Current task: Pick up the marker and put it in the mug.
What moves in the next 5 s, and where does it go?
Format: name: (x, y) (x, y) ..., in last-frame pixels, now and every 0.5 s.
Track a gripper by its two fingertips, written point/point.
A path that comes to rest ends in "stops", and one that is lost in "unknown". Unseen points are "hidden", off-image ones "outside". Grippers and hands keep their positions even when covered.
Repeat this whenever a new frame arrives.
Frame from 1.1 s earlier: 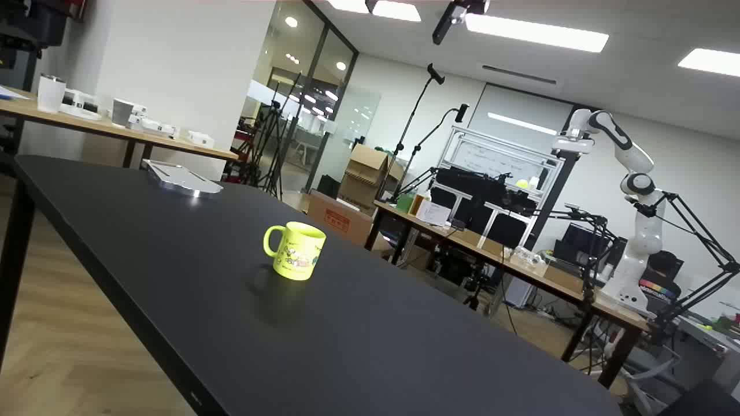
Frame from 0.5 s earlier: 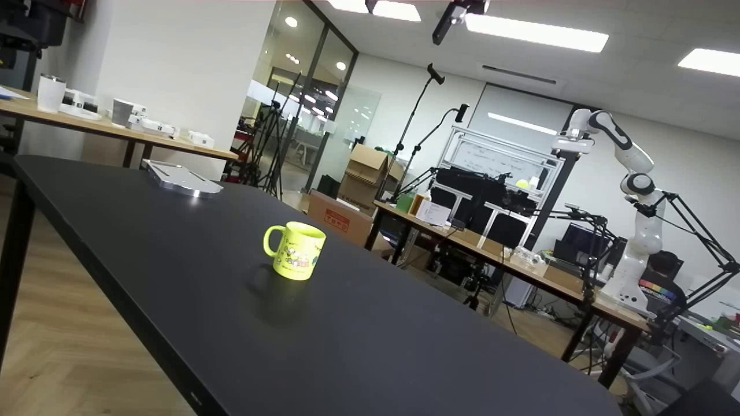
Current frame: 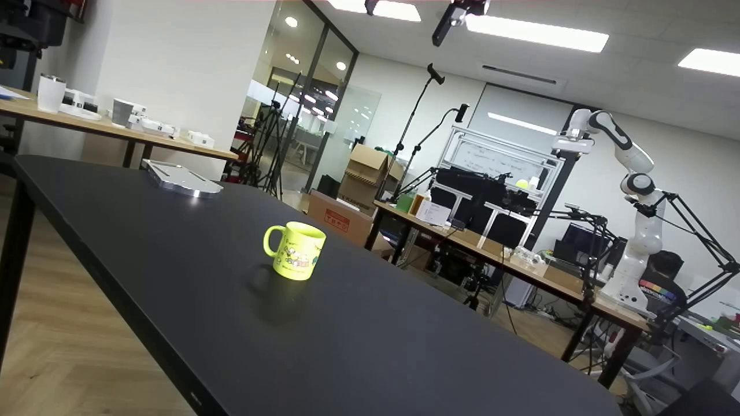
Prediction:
gripper: (436, 41)/(373, 12) (500, 57)/(437, 40) (593, 168)/(525, 145) (614, 280)/(553, 246) (581, 346)/(546, 307) (549, 343)/(534, 309) (548, 342)/(534, 308) (528, 408)/(516, 363) outside outside outside

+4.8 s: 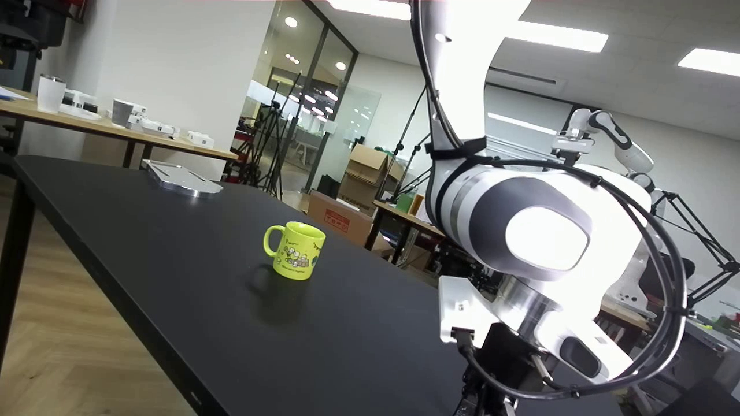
red and white marker: hidden hidden (455, 391) (401, 321) (337, 259) (311, 204) (320, 191) (327, 183) (335, 169) (317, 185) (309, 204)
gripper: outside outside (438, 405)/(438, 393) (383, 315)/(386, 307) (317, 250)/(320, 247) (298, 192)/(301, 191) (306, 182)/(309, 181) (312, 175)/(315, 174) (325, 159)/(328, 158) (308, 175)/(311, 174) (303, 188)/(306, 187)

